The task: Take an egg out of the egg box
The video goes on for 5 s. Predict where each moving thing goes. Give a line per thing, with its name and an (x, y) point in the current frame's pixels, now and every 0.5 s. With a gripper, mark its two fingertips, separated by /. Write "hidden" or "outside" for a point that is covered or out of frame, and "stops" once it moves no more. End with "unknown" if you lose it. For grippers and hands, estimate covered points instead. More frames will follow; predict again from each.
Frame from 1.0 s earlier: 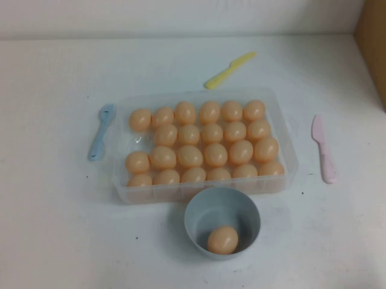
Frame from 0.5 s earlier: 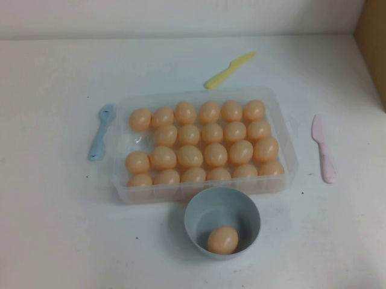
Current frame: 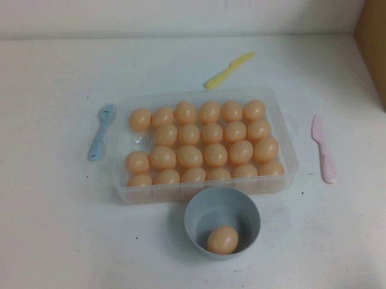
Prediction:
black robot gripper: outside outside outside outside (64, 160)/(60, 180) (128, 141)/(136, 152) (154, 150)/(173, 155) (157, 152)/(178, 163) (156, 155)/(175, 167) (156, 154)/(172, 163) (177, 170)/(196, 180)

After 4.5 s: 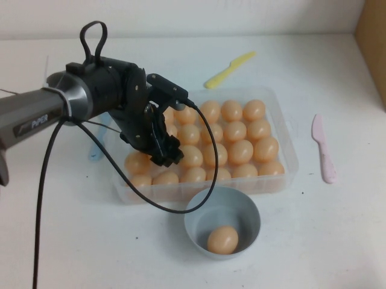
brown egg: hidden hidden hidden hidden (214, 213) (218, 214) (220, 212) (223, 214) stops
black robot gripper: (156, 154)/(172, 163) (177, 170)/(196, 180) (198, 187)/(221, 197) (210, 197)/(237, 209) (209, 187)/(230, 211) (201, 167)/(201, 216) (159, 188)/(142, 260) (151, 185)/(136, 262) (62, 204)/(70, 282) outside outside

